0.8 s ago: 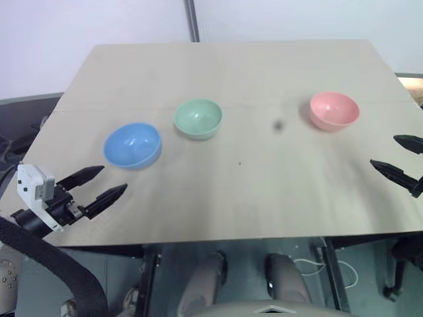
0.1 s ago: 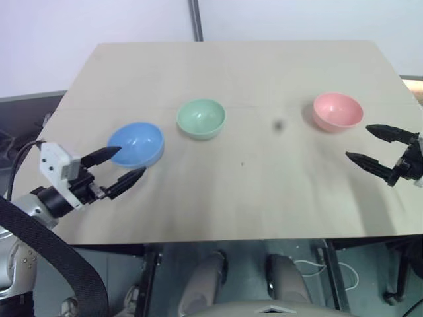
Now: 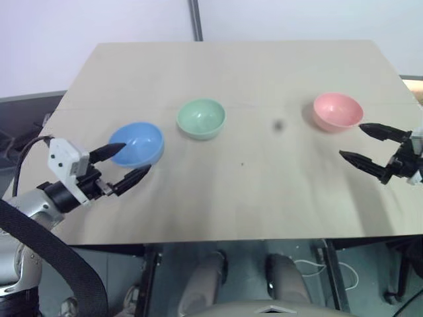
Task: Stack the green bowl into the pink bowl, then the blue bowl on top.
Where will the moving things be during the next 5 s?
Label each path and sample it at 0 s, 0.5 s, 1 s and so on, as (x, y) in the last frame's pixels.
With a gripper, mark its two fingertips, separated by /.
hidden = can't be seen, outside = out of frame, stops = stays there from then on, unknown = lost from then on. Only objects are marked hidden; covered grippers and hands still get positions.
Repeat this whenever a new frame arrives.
pink bowl: (335, 112) (335, 112) (315, 118) (264, 135) (236, 145) (236, 145) (235, 145) (235, 145) (227, 145) (230, 145) (233, 144)
green bowl: (199, 119) (199, 119) (197, 119) (193, 119) (192, 116) (192, 110) (202, 100) (237, 148) (227, 144) (230, 143) (233, 143)
blue bowl: (133, 145) (133, 145) (132, 145) (128, 146) (126, 146) (126, 146) (126, 146) (126, 146) (117, 149) (160, 137) (204, 124)
left gripper: (126, 144)/(151, 165) (145, 132)/(161, 162) (150, 132)/(165, 162) (144, 137)/(164, 161) (150, 133)/(169, 152) (171, 125)/(178, 141) (195, 115)/(193, 127) (235, 139)/(227, 167) (137, 127)/(156, 154) (171, 127)/(182, 150) (205, 128)/(208, 146)
right gripper: (359, 125)/(339, 151) (340, 121)/(323, 138) (309, 128)/(300, 140) (258, 147)/(253, 160) (244, 147)/(237, 169) (265, 128)/(249, 153) (288, 114)/(264, 140) (322, 111)/(293, 135) (269, 121)/(254, 158) (272, 122)/(257, 159) (276, 123)/(260, 159)

